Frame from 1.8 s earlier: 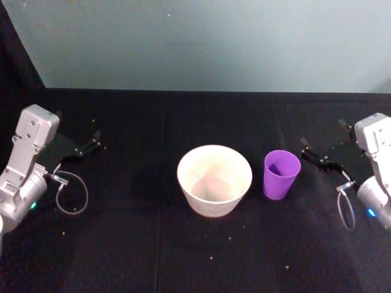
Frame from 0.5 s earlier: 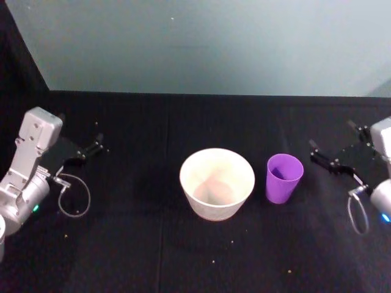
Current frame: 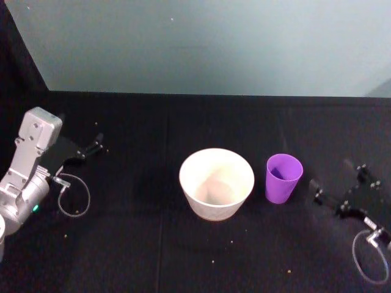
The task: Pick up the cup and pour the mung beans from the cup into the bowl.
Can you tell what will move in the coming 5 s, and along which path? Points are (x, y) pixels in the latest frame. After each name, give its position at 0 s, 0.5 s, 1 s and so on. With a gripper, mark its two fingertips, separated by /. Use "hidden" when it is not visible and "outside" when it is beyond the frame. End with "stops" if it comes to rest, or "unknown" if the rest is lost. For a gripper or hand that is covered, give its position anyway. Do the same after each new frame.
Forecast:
purple cup: (283, 178) (283, 177) (282, 176) (281, 174) (279, 173) (279, 172) (280, 173) (289, 147) (296, 127) (301, 109) (306, 90)
right gripper: (312, 181)/(346, 161) (288, 189)/(319, 167) (272, 191)/(301, 167) (266, 183)/(295, 160) (261, 175)/(289, 152) (258, 170)/(285, 149) (260, 170)/(285, 153) (268, 146)/(295, 128) (273, 126)/(302, 108) (277, 107)/(308, 89) (281, 87)/(315, 69)

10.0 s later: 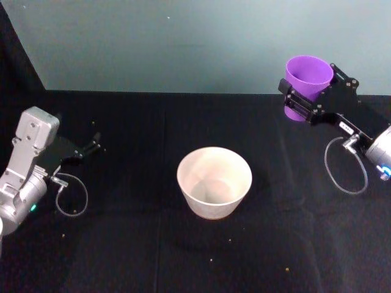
purple cup: (307, 87) (307, 87) (307, 87) (307, 87) (307, 87) (307, 87) (291, 78) (269, 92) (258, 110) (254, 122) (252, 130)
green mung beans: hidden hidden hidden hidden hidden hidden hidden (273, 100) (263, 117) (256, 128) (251, 137)
right gripper: (281, 84)/(315, 65) (281, 84)/(315, 65) (281, 84)/(315, 65) (281, 84)/(315, 65) (281, 84)/(315, 65) (281, 84)/(315, 65) (267, 75)/(300, 56) (249, 98)/(276, 70) (240, 123)/(257, 91) (240, 133)/(247, 103) (241, 138)/(240, 111)

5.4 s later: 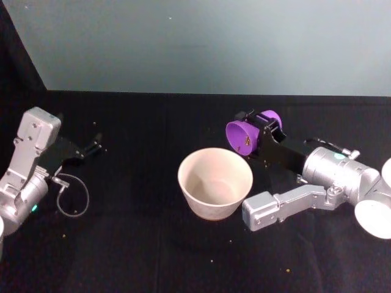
purple cup: (252, 132) (250, 135) (249, 134) (249, 132) (248, 129) (246, 129) (263, 125) (282, 120) (292, 134) (293, 146) (292, 145)
green mung beans: (249, 140) (242, 146) (229, 163) (220, 176) (211, 187) (211, 187) (211, 189) stops
right gripper: (241, 139)/(236, 115) (240, 138)/(233, 119) (240, 137)/(231, 120) (237, 132)/(228, 121) (235, 127)/(224, 122) (232, 125)/(222, 125) (252, 130)/(243, 110) (263, 134)/(282, 99) (270, 137)/(300, 116) (272, 144)/(299, 127) (271, 143)/(298, 126)

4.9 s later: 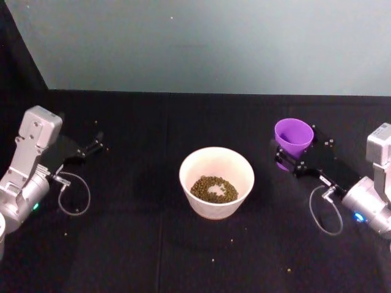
purple cup: (293, 144) (291, 149) (286, 153) (282, 158) (279, 161) (280, 164) stops
right gripper: (271, 142)/(298, 125) (271, 148)/(296, 130) (267, 152)/(292, 135) (263, 157)/(287, 139) (259, 161)/(286, 141) (259, 161)/(288, 138) (270, 150)/(300, 130) (292, 130)/(327, 116) (311, 119)/(348, 112) (326, 115)/(365, 114) (326, 115)/(365, 113)

